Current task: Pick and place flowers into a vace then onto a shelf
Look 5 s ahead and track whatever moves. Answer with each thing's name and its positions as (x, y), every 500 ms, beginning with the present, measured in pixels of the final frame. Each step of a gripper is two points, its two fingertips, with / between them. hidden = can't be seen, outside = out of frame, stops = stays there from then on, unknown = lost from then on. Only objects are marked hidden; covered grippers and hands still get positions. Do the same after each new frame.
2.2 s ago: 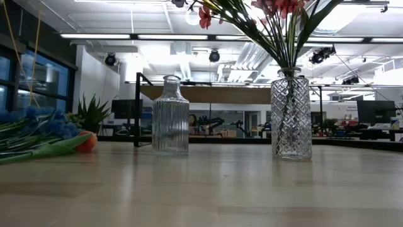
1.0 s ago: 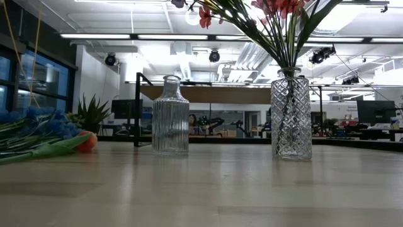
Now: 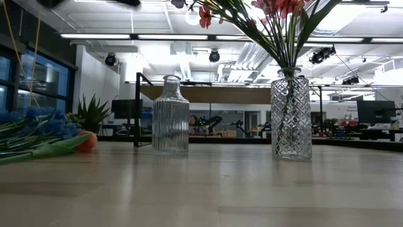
red flower bouquet: (277, 32) (277, 32) (277, 32) (277, 32) (277, 32) (277, 32) (277, 32) (278, 32) (279, 32) (278, 33) (290, 31)
robot's left gripper: (141, 9)/outside (170, 82)/(194, 51) (223, 75)/(248, 49) (229, 58)/(253, 34) (234, 60)/(256, 39) (237, 56)/(258, 37) (241, 59)/(262, 41) (242, 57)/(263, 38) (253, 53)/(268, 39) (265, 42)/(267, 39) (275, 32)/(277, 29)

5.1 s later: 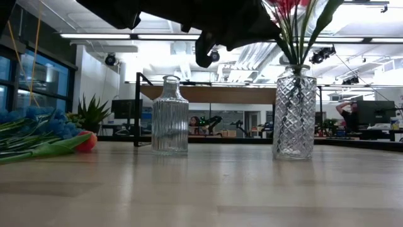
robot's left gripper: (275, 33)/(278, 30) (275, 40)/(278, 37) (278, 46)/(282, 42) (277, 51)/(282, 47) (276, 59)/(283, 54) (277, 59)/(284, 53) (264, 62)/(271, 57) (244, 79)/(250, 75) (226, 66)/(232, 62) outside outside

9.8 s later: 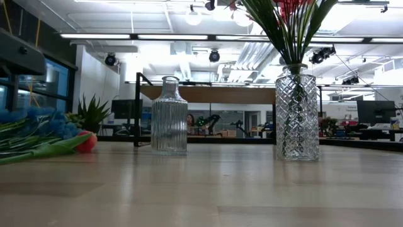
blue flower sprig: (14, 126) (14, 126) (43, 130) (42, 130) (31, 99) (64, 38) (90, 20) (112, 14) (133, 9) (142, 11) (144, 20)
bunch of blue flowers: (40, 132) (40, 132) (72, 134) stops
orange-red tulip: (55, 149) (55, 149) (95, 151) stops
robot's left gripper: outside outside outside outside outside outside outside outside outside outside (144, 8)/(146, 7)

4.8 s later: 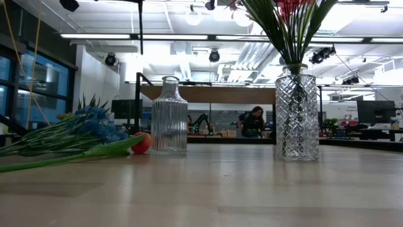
blue flower sprig: (140, 19) (147, 21) (152, 23) (158, 25) (161, 26) (162, 27) (164, 29) (166, 32) stops
robot's left gripper: (142, 5)/(144, 5) (150, 11)/(151, 10) (151, 11)/(153, 11) (157, 20)/(159, 20) (161, 27)/(162, 26) (163, 27)/(164, 26) (165, 32)/(167, 31) (167, 46)/(169, 45) (167, 51)/(172, 49) stops

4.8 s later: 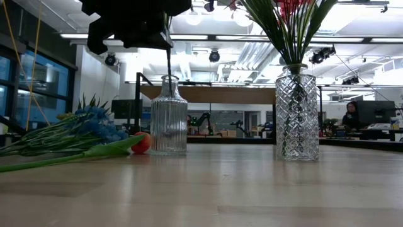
blue flower sprig: (167, 33) (167, 35) (168, 36) (169, 37) (169, 52) (168, 55) stops
robot's left gripper: (168, 51)/(173, 48) (167, 53)/(172, 50) (168, 56)/(173, 53) (168, 55)/(173, 53) (163, 57)/(179, 50) (163, 56)/(185, 47) (151, 69)/(175, 62) (97, 81)/(118, 72) (45, 104)/(70, 100) (48, 139)/(76, 138) (73, 144)/(101, 144)

